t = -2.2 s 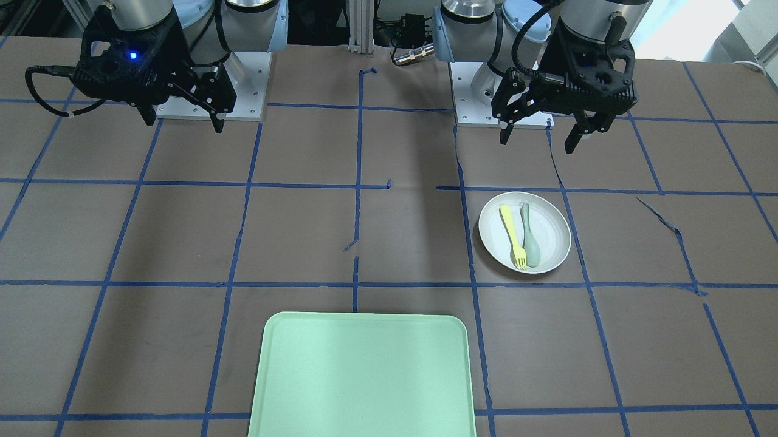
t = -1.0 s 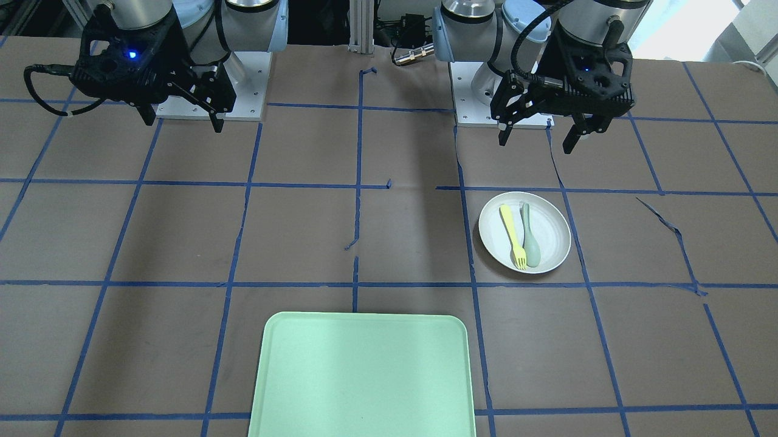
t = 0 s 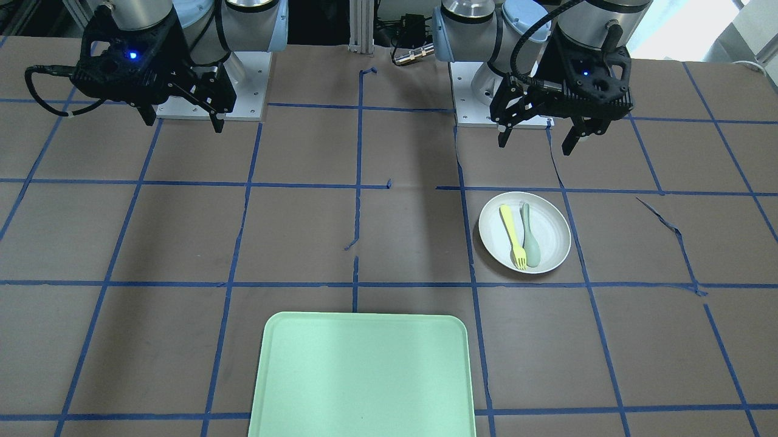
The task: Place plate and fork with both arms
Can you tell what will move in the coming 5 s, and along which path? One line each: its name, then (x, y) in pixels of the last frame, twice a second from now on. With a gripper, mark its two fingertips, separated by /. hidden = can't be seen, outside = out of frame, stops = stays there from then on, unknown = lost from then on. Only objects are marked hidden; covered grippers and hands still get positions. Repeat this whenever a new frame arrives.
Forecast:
white round plate: (525, 232) (525, 232) (525, 232) (525, 232) (522, 238) (511, 262) (500, 286) (425, 355) (379, 390) (364, 392) (361, 392)
yellow plastic fork: (513, 235) (513, 235) (513, 235) (513, 235) (510, 242) (500, 266) (489, 291) (417, 360) (372, 396) (357, 398) (354, 398)
pale green spoon: (530, 235) (530, 235) (530, 235) (530, 235) (528, 241) (518, 262) (507, 283) (436, 353) (392, 389) (378, 391) (374, 391)
robot's left gripper: (561, 152)/(502, 145) (562, 163)/(507, 157) (583, 213)/(539, 215) (583, 232)/(550, 233) (568, 237)/(557, 237) (565, 243)/(563, 243) (549, 285)/(548, 285) (480, 378)/(478, 378) (420, 403)/(418, 403) (422, 404)/(412, 402) (492, 377)/(440, 370)

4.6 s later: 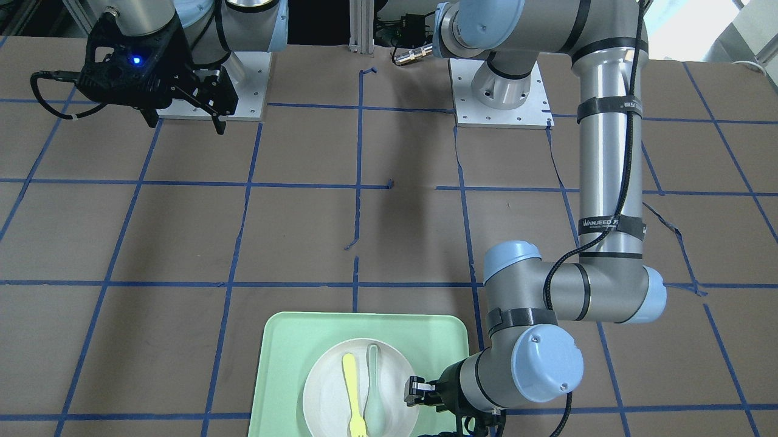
robot's left gripper: (433, 405)/(411, 401) (507, 357)/(454, 350) (537, 227)/(477, 222) (534, 142)/(477, 140) (526, 134)/(473, 132) (529, 147)/(472, 145) (526, 154)/(470, 152) stops
robot's right gripper: (220, 131)/(158, 125) (220, 131)/(158, 125) (221, 131)/(159, 125) (220, 131)/(157, 125) (223, 150)/(159, 144) (238, 171)/(175, 166) (308, 283)/(248, 279) (347, 359)/(296, 355) (365, 363)/(323, 362) (362, 370)/(333, 370) (361, 374)/(336, 374)

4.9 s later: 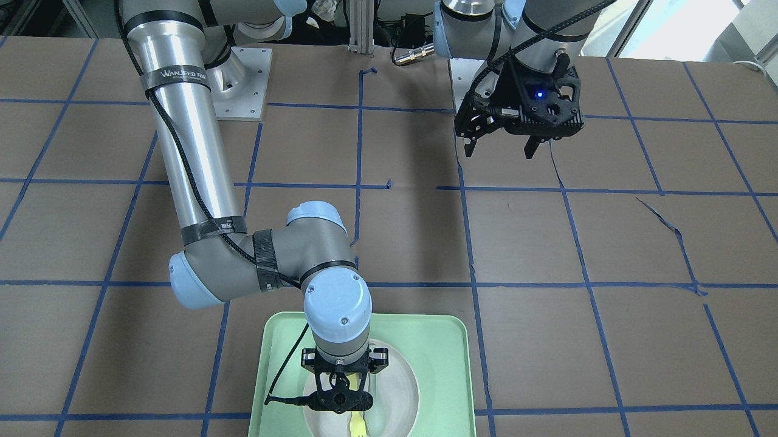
yellow plastic fork: (354, 398) (350, 399) (345, 400) (328, 397) (304, 392) (283, 387) stops
robot's right gripper: (361, 373)/(336, 373) (358, 375)/(339, 375) (354, 374)/(342, 374) (313, 379)/(299, 379) (290, 371)/(278, 370) (291, 359)/(277, 359) (274, 330)/(227, 328) (223, 234)/(163, 228) (214, 149)/(151, 142) (215, 138)/(152, 131) (217, 138)/(154, 131)

